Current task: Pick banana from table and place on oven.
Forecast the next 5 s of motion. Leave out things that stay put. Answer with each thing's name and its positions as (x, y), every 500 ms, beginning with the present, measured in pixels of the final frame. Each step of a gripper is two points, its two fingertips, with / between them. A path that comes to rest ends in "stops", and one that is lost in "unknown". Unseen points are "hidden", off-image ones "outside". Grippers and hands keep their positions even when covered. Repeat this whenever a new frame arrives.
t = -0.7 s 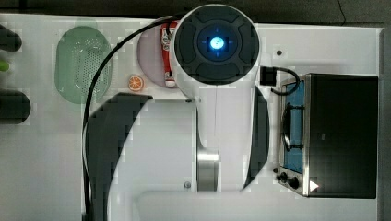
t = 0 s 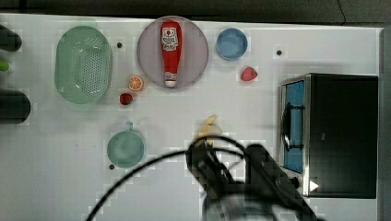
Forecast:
peeled yellow toy banana: (208, 131) hidden hidden hidden hidden hidden hidden (215, 125) (230, 109) (263, 138) hidden
gripper: (239, 196)/(208, 154) (223, 145)/(200, 115) (215, 141)/(197, 119) (214, 137)/(198, 116) (214, 148)/(199, 129) (207, 136)/(200, 127) (207, 132)/(201, 125) (210, 141)/(203, 133) (220, 123)/(209, 109) (282, 131)/(275, 120) (349, 153)/(341, 143)

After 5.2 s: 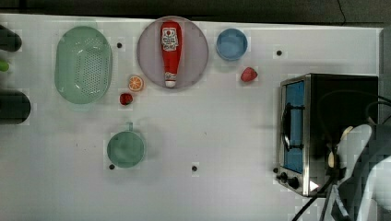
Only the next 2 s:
peeled yellow toy banana: (340, 143) (337, 133) hidden hidden (337, 133)
gripper: (359, 156)/(351, 147) (374, 157)/(351, 136) (362, 142)/(331, 118) (290, 149)/(257, 117) (219, 167)/(183, 130)

